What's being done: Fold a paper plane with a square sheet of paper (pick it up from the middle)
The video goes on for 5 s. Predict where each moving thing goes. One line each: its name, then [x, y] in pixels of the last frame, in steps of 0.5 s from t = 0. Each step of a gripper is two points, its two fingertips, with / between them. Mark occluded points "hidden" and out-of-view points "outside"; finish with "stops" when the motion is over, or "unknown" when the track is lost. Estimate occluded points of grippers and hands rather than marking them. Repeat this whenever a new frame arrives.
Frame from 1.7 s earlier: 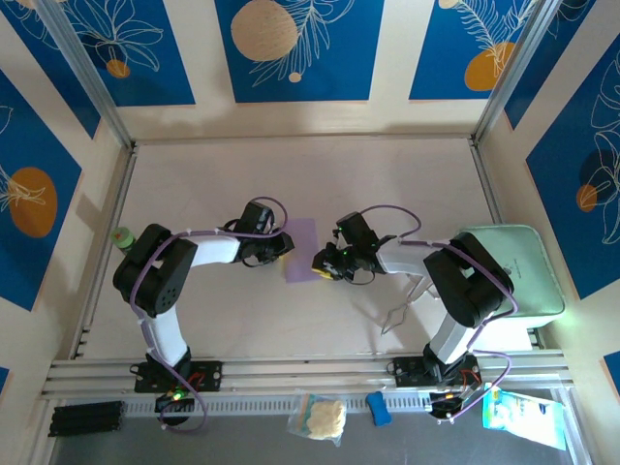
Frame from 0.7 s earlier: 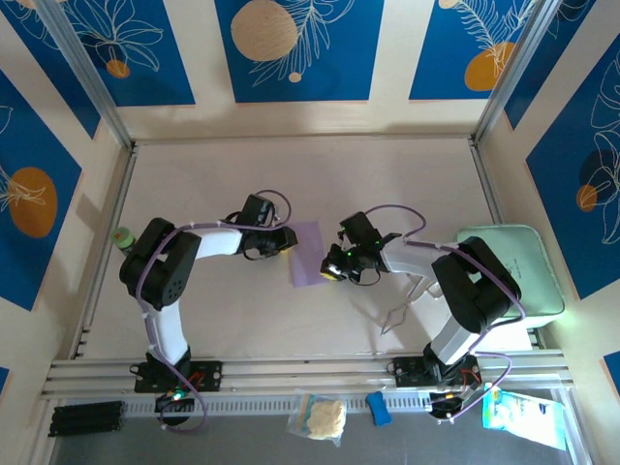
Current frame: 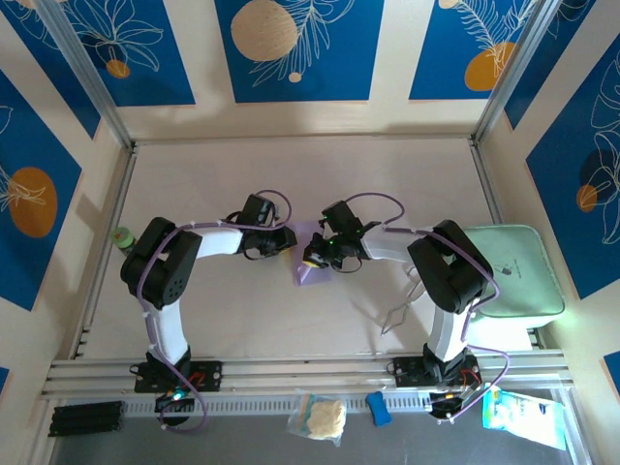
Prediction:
robot's left gripper: [291, 245]/[295, 243] [291, 245]/[295, 243] [291, 245]/[295, 244] [292, 245]/[295, 244] [292, 245]/[295, 244] [273, 233]/[279, 229] [268, 239]/[273, 235] [291, 254]/[292, 253] stops

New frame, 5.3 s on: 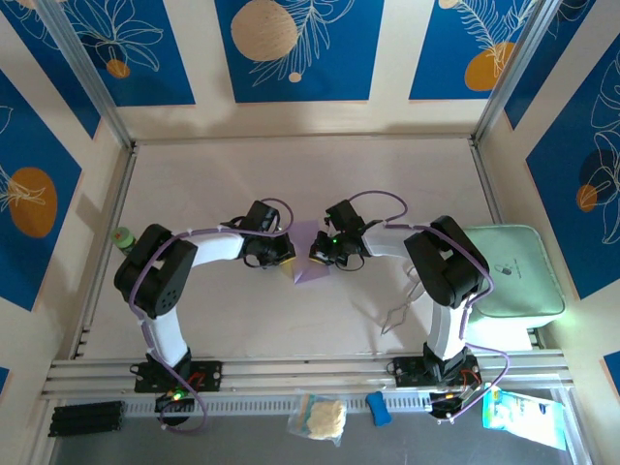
robot's left gripper: [293, 257]/[294, 257] [300, 263]/[303, 262] [302, 273]/[305, 272] [301, 278]/[303, 277] [290, 290]/[291, 290] [299, 268]/[300, 268] [298, 275]/[299, 275] stops

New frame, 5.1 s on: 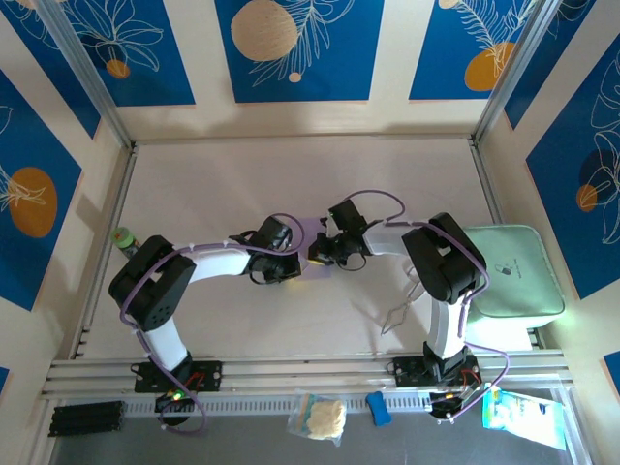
robot's left gripper: [298, 275]/[298, 275] [298, 274]/[299, 274] [299, 277]/[300, 277] [312, 260]/[313, 260] [311, 267]/[311, 267] [296, 276]/[300, 275] [303, 250]/[306, 249] [296, 252]/[297, 252] stops
robot's right gripper: [312, 258]/[312, 258] [331, 238]/[331, 238] [325, 234]/[325, 234] [321, 253]/[321, 253] [320, 252]/[320, 252] [318, 251]/[320, 252] [323, 244]/[332, 249] [317, 251]/[326, 256] [314, 251]/[323, 257] [310, 252]/[316, 257] [309, 252]/[312, 254]

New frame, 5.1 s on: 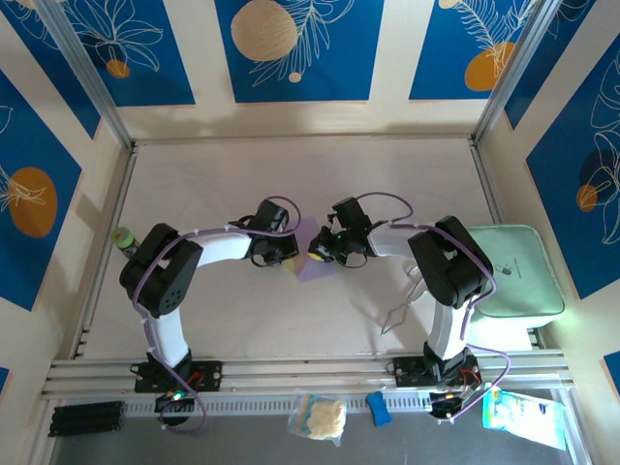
purple sheet of paper: [308, 249] [306, 234] [298, 218] [290, 213] [279, 210] [271, 218] [273, 233] [281, 238] [286, 241] [287, 244] [291, 248]
robot's left gripper: [294, 252]/[295, 252] [276, 244]/[292, 231] [291, 239]/[301, 227] [293, 228]/[296, 224] [288, 223]/[288, 223] [256, 222]/[257, 222] [277, 241]/[281, 243] [276, 241]/[295, 239] [229, 247]/[255, 230] [233, 247]/[257, 229] [242, 251]/[266, 234]
robot's right gripper: [310, 253]/[311, 253] [306, 226]/[307, 226] [302, 220]/[302, 220] [303, 218]/[304, 218] [320, 212]/[329, 221] [348, 219]/[367, 230] [381, 213]/[399, 228] [364, 219]/[383, 231] [293, 235]/[308, 241] [280, 248]/[295, 252] [297, 260]/[312, 260]

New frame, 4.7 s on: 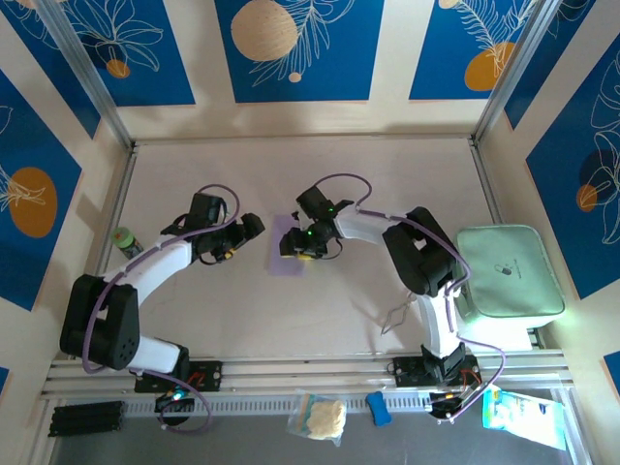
purple sheet of paper: [288, 245] [293, 250] [297, 255] [299, 257] [299, 257] [299, 257] [299, 256] [299, 256] stops
robot's left gripper: [236, 248]/[260, 230] [248, 254]/[272, 237] [268, 275]/[288, 261] [277, 281]/[288, 273] [279, 282]/[290, 275] [286, 282]/[297, 275] [286, 275]/[296, 267] [287, 267]/[295, 261] [290, 262]/[290, 262] stops
robot's right gripper: [285, 255]/[300, 257] [295, 245]/[310, 247] [300, 255]/[312, 258] [302, 256]/[313, 259] [302, 256]/[313, 259] [302, 256]/[312, 259] [301, 255]/[311, 258] [302, 255]/[312, 258] [304, 252]/[314, 254] [309, 256]/[325, 249] [293, 286]/[305, 268]

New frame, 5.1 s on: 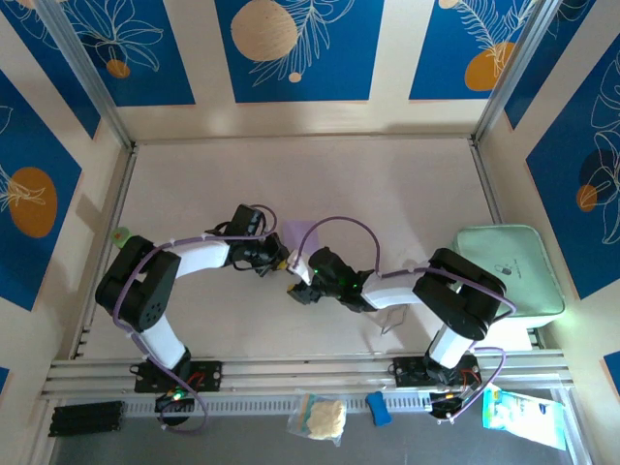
robot's left gripper: [290, 260]/[290, 260] [290, 261]/[290, 260] [277, 260]/[285, 252] [283, 244]/[289, 239] [292, 245]/[298, 242] [293, 248]/[295, 248] [294, 248]/[295, 247] [294, 248]/[296, 247] [295, 248]/[296, 247] [294, 248]/[297, 247] [279, 235]/[285, 231]
robot's right gripper: [293, 285]/[305, 266] [297, 271]/[302, 262] [298, 270]/[299, 268] [296, 276]/[296, 276] [293, 270]/[293, 270] [299, 269]/[299, 269] [303, 264]/[304, 264] stops

